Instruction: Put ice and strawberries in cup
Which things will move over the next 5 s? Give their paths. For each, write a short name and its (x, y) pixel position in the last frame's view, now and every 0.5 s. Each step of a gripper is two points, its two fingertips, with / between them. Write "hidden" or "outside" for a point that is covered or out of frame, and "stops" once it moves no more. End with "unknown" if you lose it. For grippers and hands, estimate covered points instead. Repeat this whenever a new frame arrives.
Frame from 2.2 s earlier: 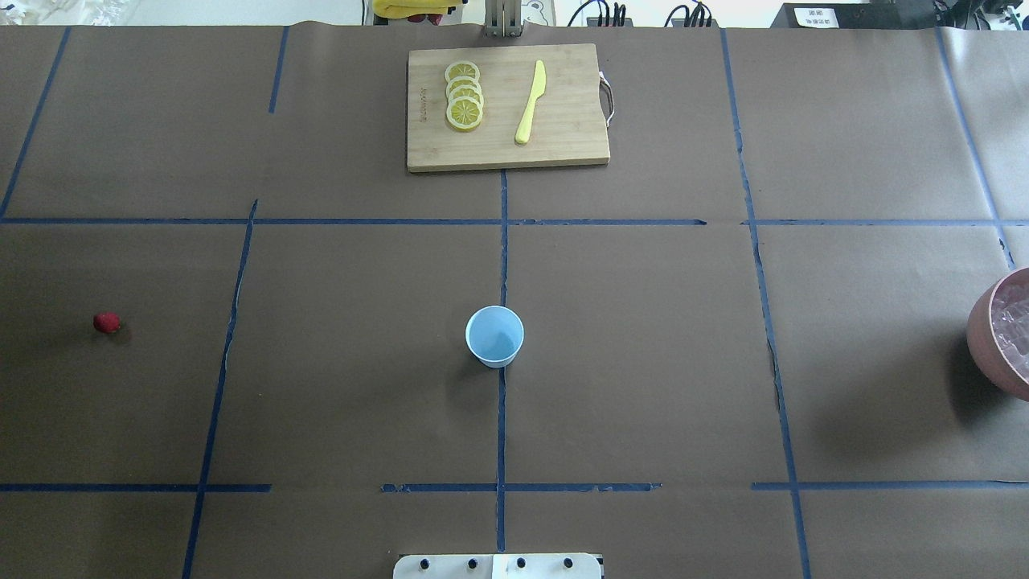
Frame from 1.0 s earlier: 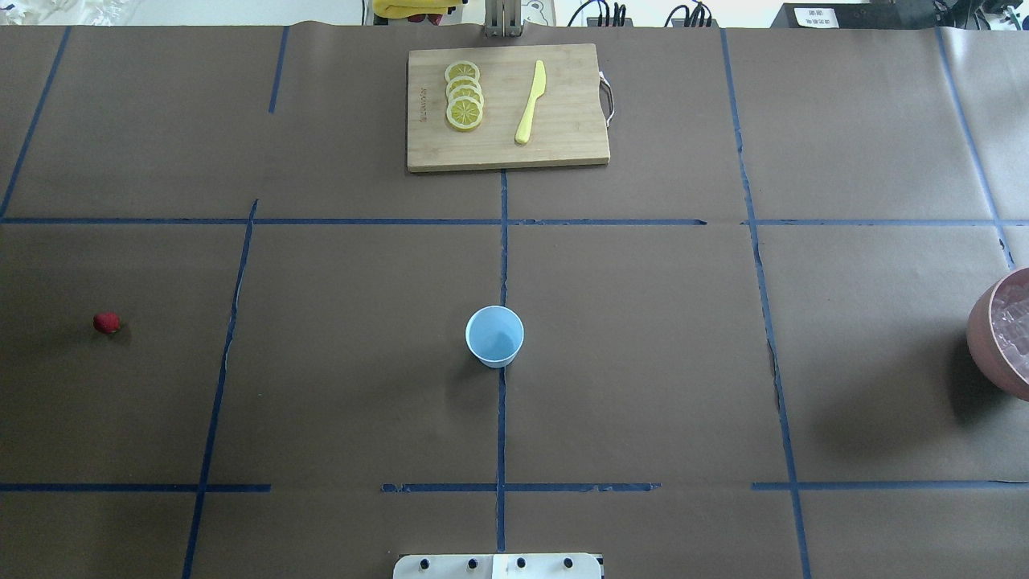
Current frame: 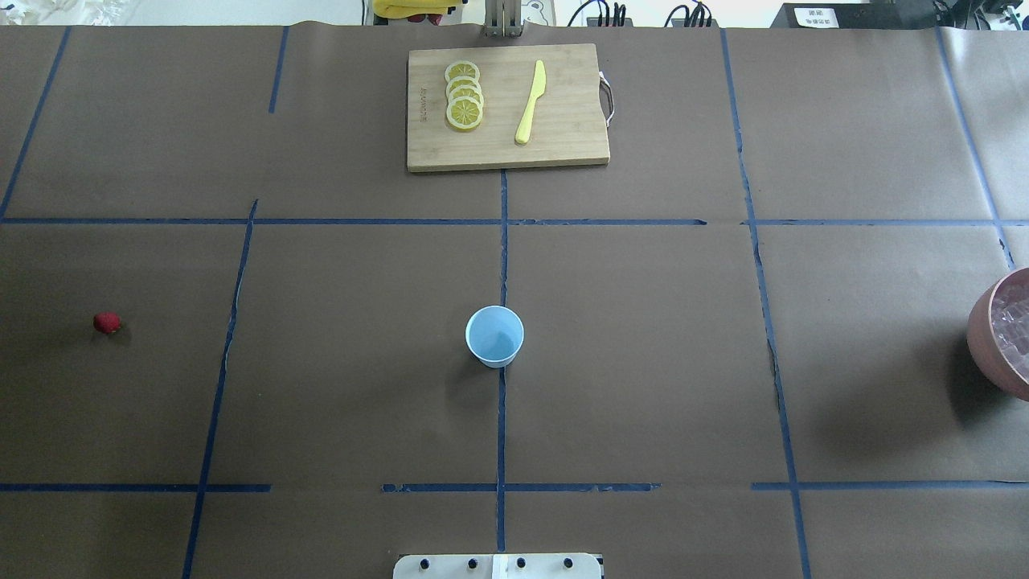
clear ice cube: hidden hidden hidden hidden hidden (996, 239) (859, 224) hidden hidden hidden hidden
right gripper: outside outside outside outside outside (997, 250)/(1008, 242) (816, 245)/(829, 239) (613, 287)/(632, 287) (549, 309)/(570, 309) (485, 332)/(507, 332) (474, 326)/(513, 328)

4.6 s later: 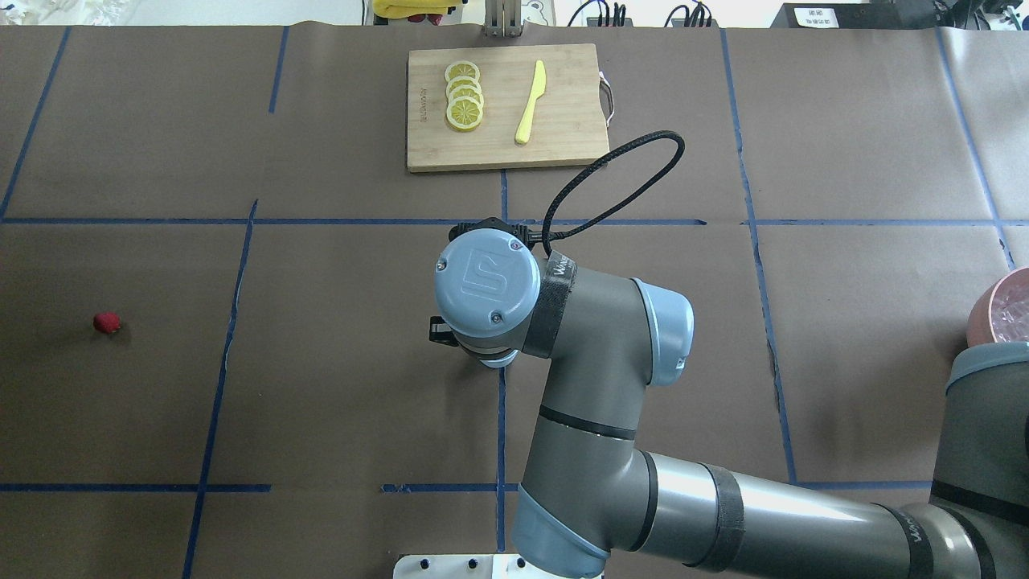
right gripper: (478, 335)/(500, 335) (474, 325)/(515, 327) (520, 307)/(568, 307) (673, 283)/(710, 273) (841, 288)/(870, 273) outside outside outside outside outside outside

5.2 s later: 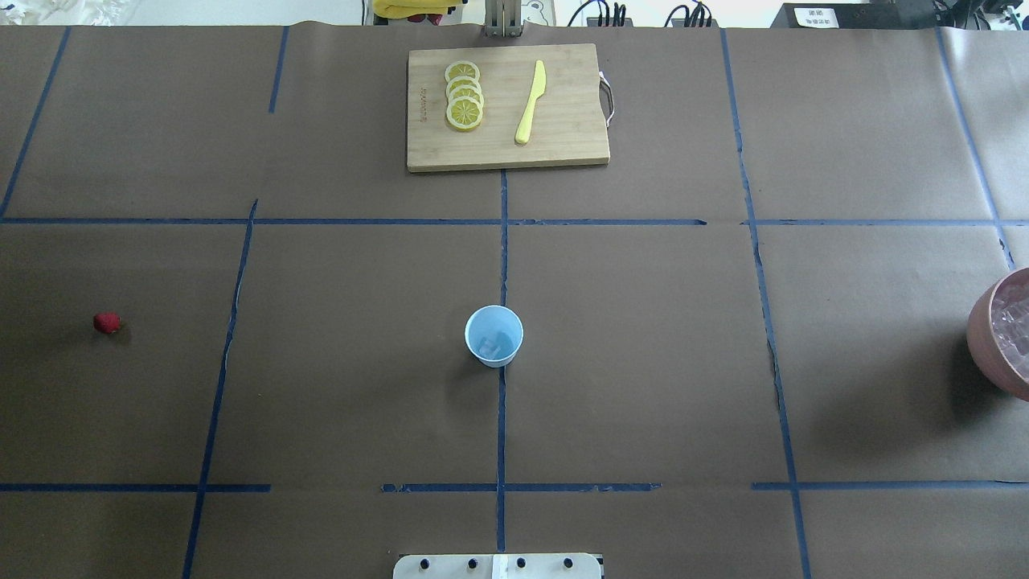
clear ice cube: hidden hidden hidden (1023, 338) (1010, 328) (979, 304) (859, 298) (691, 314) (546, 314) (505, 319) (502, 330)
right gripper: outside outside outside (1024, 328)/(1027, 346) (1005, 323)/(1019, 328) (972, 299)/(988, 300) (850, 293)/(870, 293) (679, 310)/(704, 310) (534, 312)/(559, 312) (488, 315)/(516, 316) (477, 322)/(512, 324)

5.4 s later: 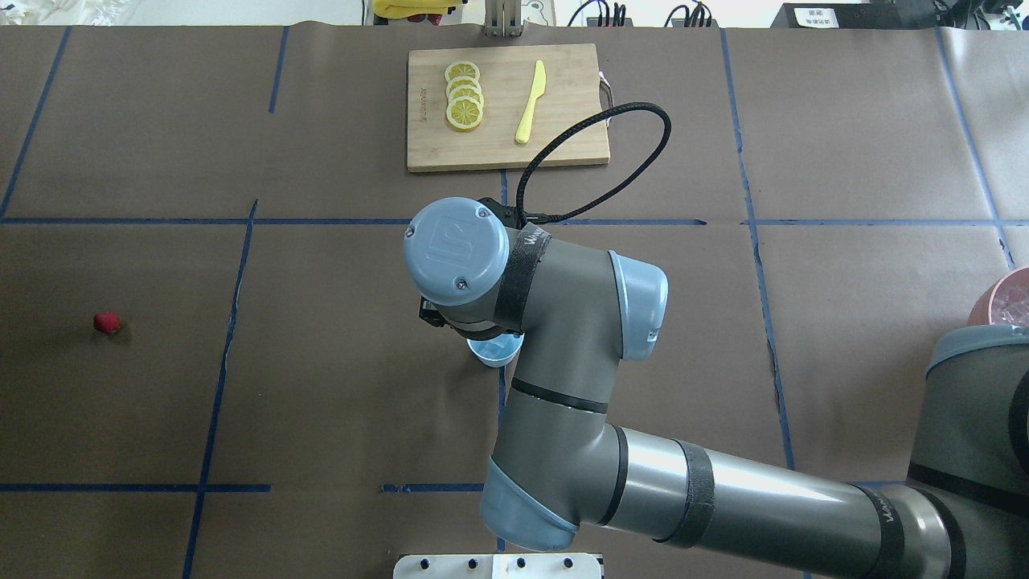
right gripper: (469, 326)/(508, 330) (539, 302)/(580, 300) (619, 280)/(660, 271) (835, 277)/(865, 267) (970, 301)/(995, 294) outside outside outside outside outside (961, 249)/(973, 254)

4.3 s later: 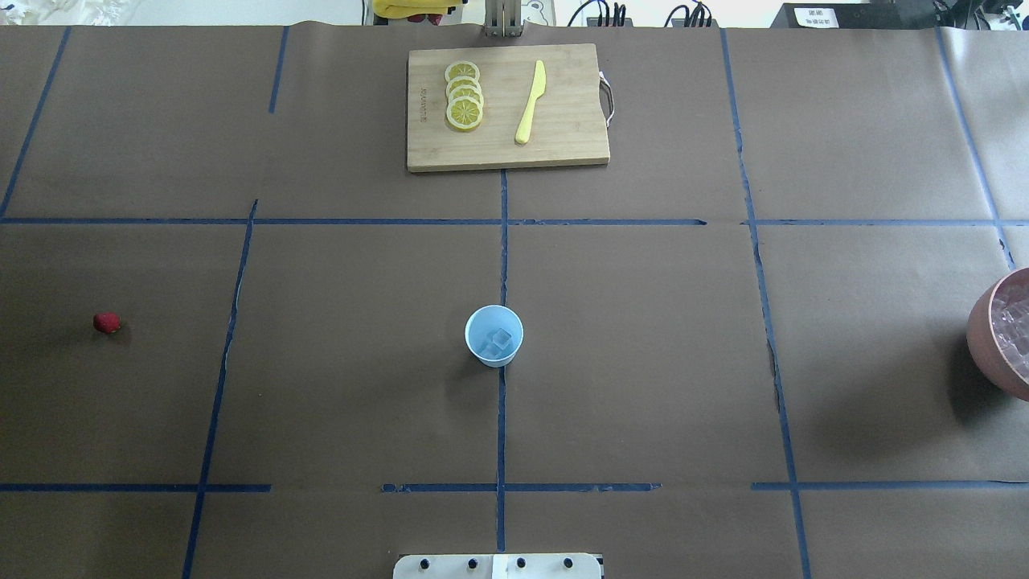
clear ice cube: hidden hidden (903, 253) (750, 261) (617, 290) (525, 312) (489, 318) hidden hidden (490, 339) (490, 339)
right gripper: outside outside (902, 246)/(916, 251) (744, 255)/(763, 258) (607, 287)/(630, 289) (514, 309)/(538, 311) (478, 316)/(502, 317) (477, 321)/(502, 322) (473, 326)/(508, 328) (458, 306)/(528, 308) (554, 226)/(633, 225)

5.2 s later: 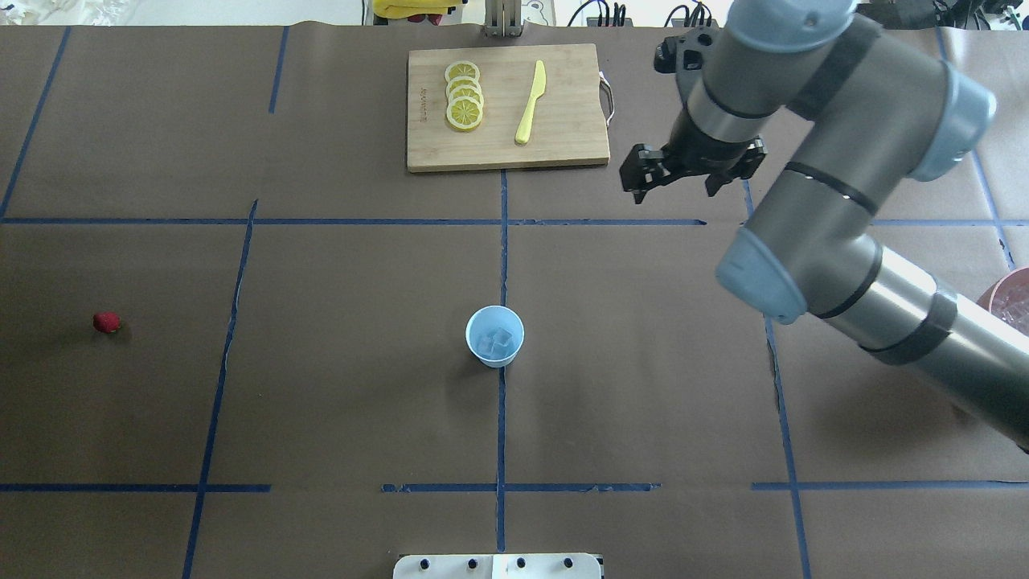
red strawberry: (106, 323) (106, 323) (106, 323) (106, 323) (106, 323) hidden hidden hidden hidden hidden (283, 273)
left gripper: outside outside outside outside (69, 279)/(35, 273) (88, 295)/(57, 290) (107, 311)/(80, 308) (125, 324)/(101, 322) (137, 310)/(114, 308) (157, 292)/(136, 288) (266, 275)/(240, 275)
right gripper: (637, 196)/(712, 190) (849, 186)/(907, 168) outside outside outside outside outside outside outside outside outside

